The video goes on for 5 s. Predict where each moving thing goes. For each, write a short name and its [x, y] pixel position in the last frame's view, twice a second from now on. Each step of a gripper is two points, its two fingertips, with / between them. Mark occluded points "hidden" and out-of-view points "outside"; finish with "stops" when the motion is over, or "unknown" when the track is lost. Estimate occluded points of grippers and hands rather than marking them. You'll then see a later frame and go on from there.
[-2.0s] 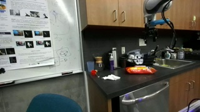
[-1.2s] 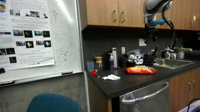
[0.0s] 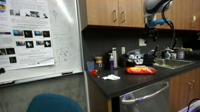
gripper: [154, 42]/[146, 44] [154, 42]/[146, 44] [154, 42]/[146, 44] [154, 42]/[146, 44] [154, 42]/[146, 44] [154, 42]/[146, 44] [154, 42]/[146, 44] [154, 42]/[146, 44] [152, 44]/[146, 47] [148, 49]/[145, 52] [147, 52]/[145, 55]

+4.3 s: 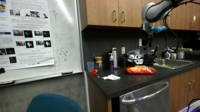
gripper: [150, 47]/[145, 50] [147, 52]/[145, 55] [147, 52]/[145, 55] [144, 53]/[142, 57] [142, 55]/[142, 59] [140, 57]/[141, 61] [139, 57]/[140, 61] [139, 57]/[140, 61] [140, 57]/[141, 61] [139, 58]/[140, 63] [139, 60]/[140, 64]

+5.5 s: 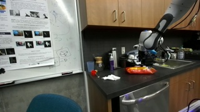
gripper: [139, 62]/[141, 66] [139, 64]/[141, 67] [140, 66]/[140, 67] [139, 65]/[141, 67] [139, 63]/[141, 67] [138, 63]/[140, 66] [139, 65]/[139, 66] [139, 65]/[139, 65] [139, 64]/[139, 65] [138, 63]/[138, 63] [136, 62]/[136, 62]

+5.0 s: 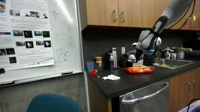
gripper: [136, 62]/[136, 62] [136, 62]/[136, 62] [134, 62]/[134, 62] [134, 65]/[134, 65] [135, 65]/[135, 65] [136, 66]/[136, 66] stops

